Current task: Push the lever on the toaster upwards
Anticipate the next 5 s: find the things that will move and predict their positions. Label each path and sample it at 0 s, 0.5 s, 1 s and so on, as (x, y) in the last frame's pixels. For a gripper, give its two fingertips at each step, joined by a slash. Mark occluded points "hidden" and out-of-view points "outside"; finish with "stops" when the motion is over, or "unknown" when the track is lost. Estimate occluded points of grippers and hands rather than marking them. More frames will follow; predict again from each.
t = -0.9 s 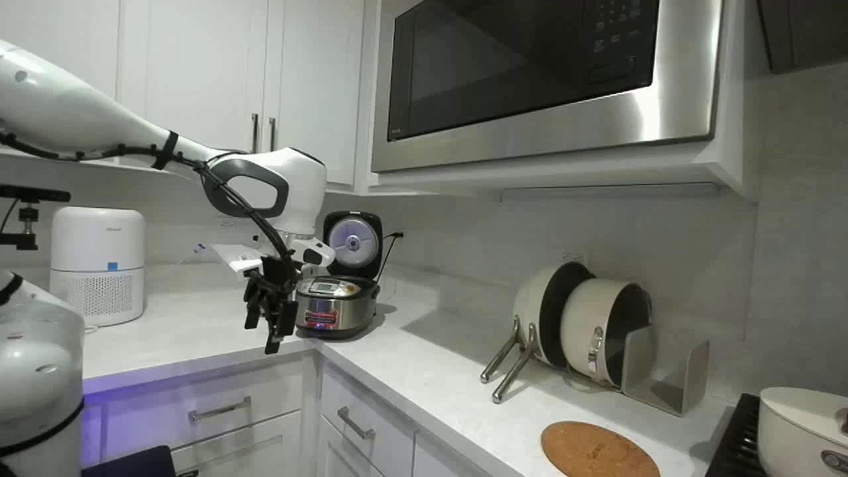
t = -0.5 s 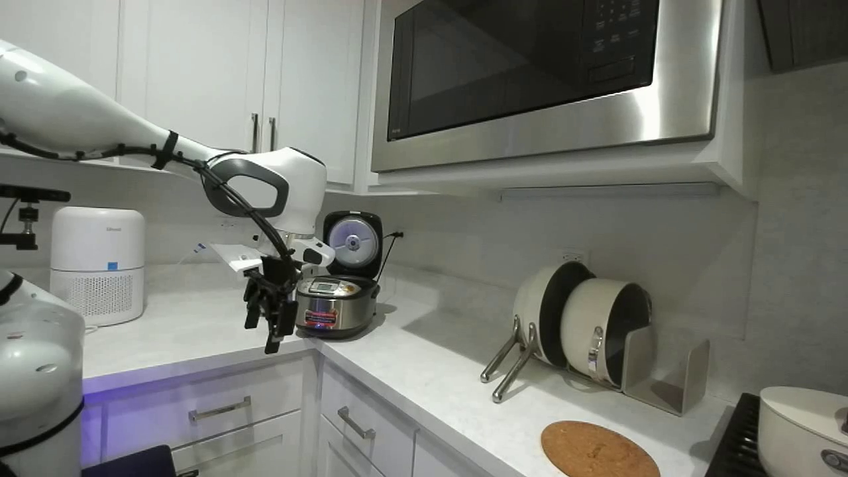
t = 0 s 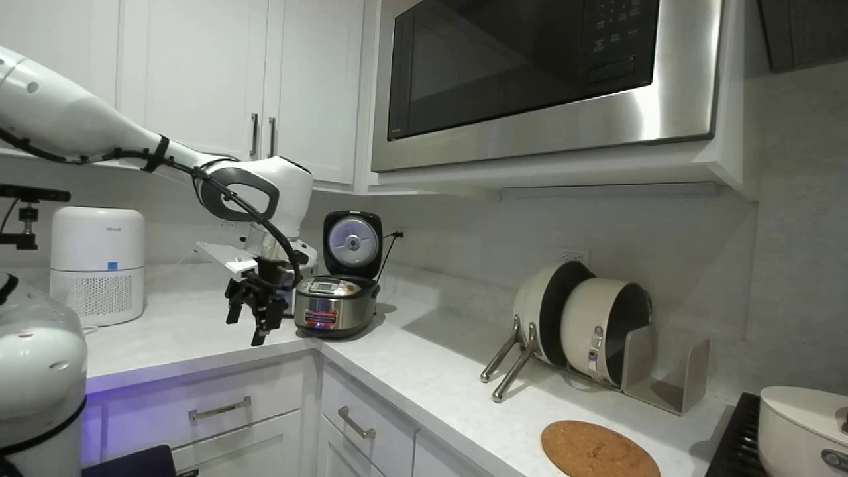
gripper: (259, 344)/(234, 324) (226, 324)/(195, 307) (214, 310)/(179, 298) (209, 304)/(173, 295) (206, 304)/(170, 299) (213, 298)/(178, 297) (226, 296)/(194, 295) (237, 296)/(208, 294) (247, 293)/(225, 292) (251, 298)/(244, 298) (253, 304)/(253, 304)

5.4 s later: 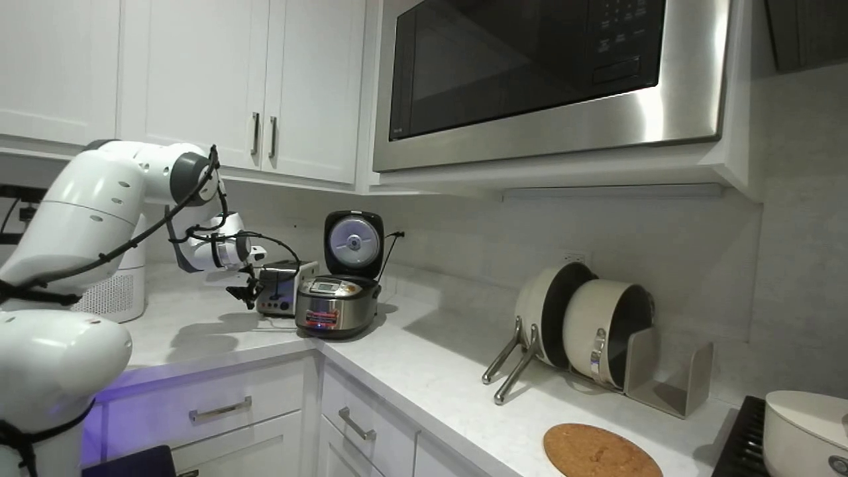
black toaster lever: (274, 298) (274, 298) (274, 298) (274, 298) (274, 298) (274, 298) (274, 297) (274, 287) (274, 278) stops
gripper: (252, 307)/(252, 307) (258, 304)/(258, 304) (261, 306)/(260, 306) (260, 307)/(260, 307) (262, 306)/(261, 306) (261, 306)/(261, 306) (261, 306)/(261, 306) (260, 308)/(260, 308) (258, 303)/(258, 303) (250, 296)/(250, 296) (251, 289)/(251, 289)

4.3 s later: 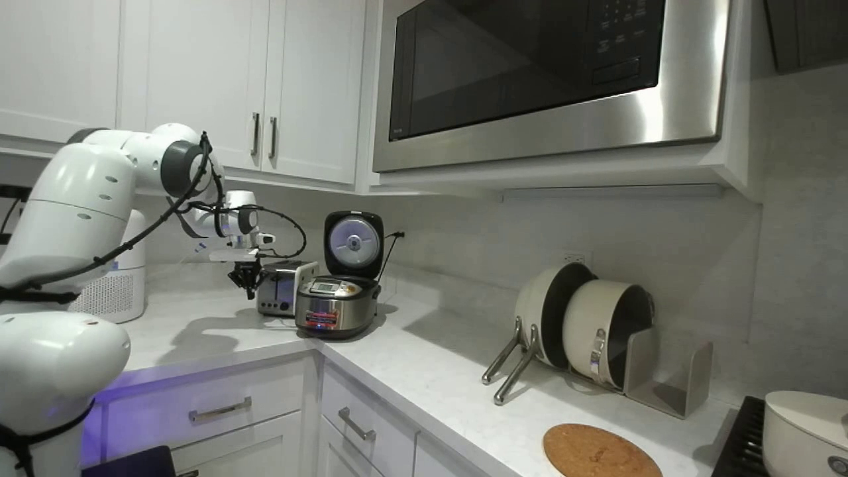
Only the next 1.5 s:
gripper: (252, 298)/(252, 298) (250, 292)/(249, 292) (250, 284)/(250, 284) (248, 278)/(234, 276)

